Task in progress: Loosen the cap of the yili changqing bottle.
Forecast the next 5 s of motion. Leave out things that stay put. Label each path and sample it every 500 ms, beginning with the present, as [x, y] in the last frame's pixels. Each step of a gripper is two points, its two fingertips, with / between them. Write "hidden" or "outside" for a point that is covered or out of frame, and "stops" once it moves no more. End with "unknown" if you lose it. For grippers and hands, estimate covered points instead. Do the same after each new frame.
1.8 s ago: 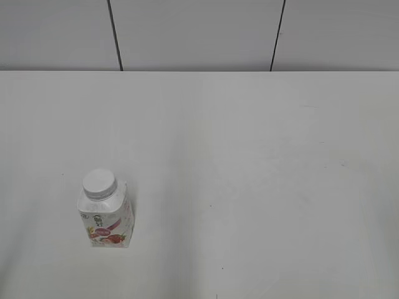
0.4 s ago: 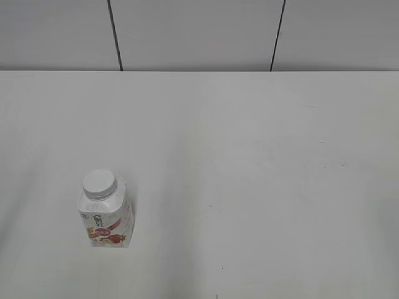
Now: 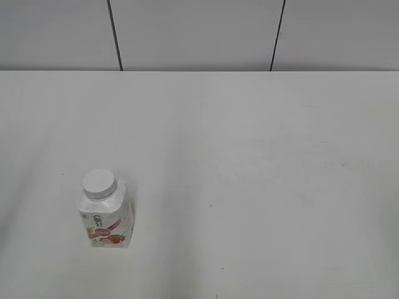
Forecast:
white yogurt bottle: [107, 212] [107, 212] [107, 212] [107, 212] [107, 212] [107, 212] [107, 212] [107, 212] [107, 212] [108, 213] [114, 217]
white bottle cap: [100, 184] [100, 184] [100, 184] [100, 184] [100, 184] [100, 184] [100, 184] [100, 184] [101, 184] [101, 184] [108, 188]
robot's left gripper: outside outside outside outside outside [35, 141]/[62, 161] [71, 179]/[97, 201] [78, 206]/[105, 229] [97, 201]/[121, 227] [109, 198]/[132, 222] [111, 199]/[130, 220]

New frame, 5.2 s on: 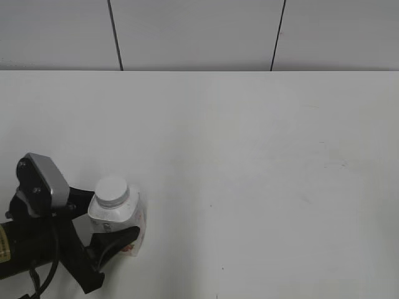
white yogurt bottle: [117, 219] [151, 185] [190, 164] [198, 176] [201, 182] [201, 181] [201, 181] [202, 182] [202, 184] [202, 185] [203, 187]
white bottle cap: [112, 191] [144, 158] [182, 135] [195, 146] [202, 153] [202, 152] [201, 151] [202, 153] [203, 155] [203, 156] [204, 159]
robot's left gripper: [118, 202]/[136, 225] [155, 169]/[169, 195] [192, 147]/[202, 173] [217, 166]/[224, 194] [204, 168]/[214, 191] [203, 168]/[213, 191] [202, 168]/[213, 189] [204, 175]/[212, 199] [204, 175]/[212, 199] [204, 176]/[212, 199] [205, 181]/[212, 206]
robot's right gripper: outside outside outside outside outside outside outside outside outside [382, 147]/[397, 124] [309, 131]/[311, 109]

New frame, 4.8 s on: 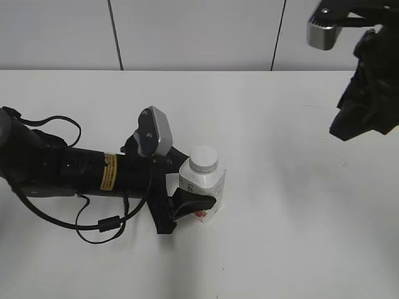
robot's right gripper: [337, 134]/[342, 111] [262, 127]/[262, 106] [218, 144]/[218, 116] [205, 158]/[207, 128] [205, 166]/[209, 137] [199, 174]/[202, 147] [203, 172]/[206, 145] [202, 172]/[205, 148] [204, 172]/[203, 151] [209, 172]/[198, 151] [208, 175]/[197, 143]

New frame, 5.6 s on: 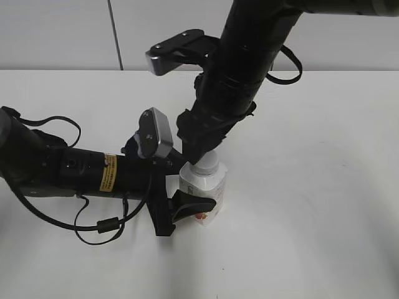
robot's right gripper: [191, 157]/[213, 134] [197, 169]/[220, 148] [198, 165]/[215, 150] [201, 167]/[214, 151] [211, 170]/[205, 149] [208, 170]/[199, 149] [204, 167]/[195, 140] [191, 155]/[217, 141] [191, 166]/[217, 153] [194, 165]/[215, 155] [206, 172]/[204, 151]

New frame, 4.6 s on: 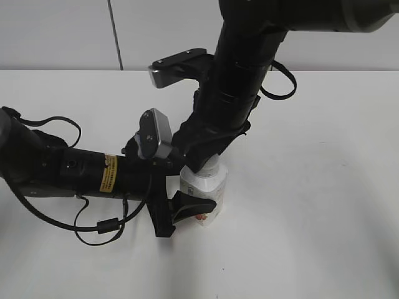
white yogurt bottle: [203, 189] [204, 190] [204, 191] [204, 191] [204, 191] [204, 190] [202, 183] [201, 179] stops
white bottle cap: [205, 161] [206, 161] [207, 160] [219, 150] [246, 131] [307, 100] [322, 129] [327, 158] [317, 172] [313, 179] [312, 179]
robot's left gripper: [205, 182]/[212, 207] [206, 183]/[212, 208] [206, 183]/[212, 208] [207, 183]/[213, 209] [207, 183]/[213, 209] [206, 180]/[213, 204] [203, 169]/[213, 190] [203, 166]/[213, 188] [203, 165]/[213, 187] [203, 165]/[213, 187] [194, 173]/[203, 199]
robot's right gripper: [196, 167]/[214, 154] [207, 172]/[202, 150] [209, 170]/[202, 149] [219, 164]/[211, 142] [237, 138]/[247, 118] [292, 102]/[312, 92] [326, 109]/[348, 103] [315, 162]/[337, 159] [306, 169]/[326, 166] [301, 169]/[330, 165] [302, 171]/[331, 167]

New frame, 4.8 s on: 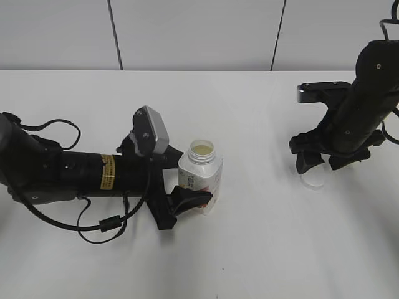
robot's left gripper: [201, 168]/[211, 192] [180, 171]/[187, 197] [147, 148]/[156, 172] [60, 92]/[82, 110] outside/[22, 102] outside/[1, 128] outside outside outside stops
robot's right gripper: [301, 169]/[330, 165] [303, 161]/[333, 157] [305, 117]/[337, 113] [318, 81]/[351, 76] [344, 80]/[377, 70] [371, 52]/outside outside outside outside outside outside

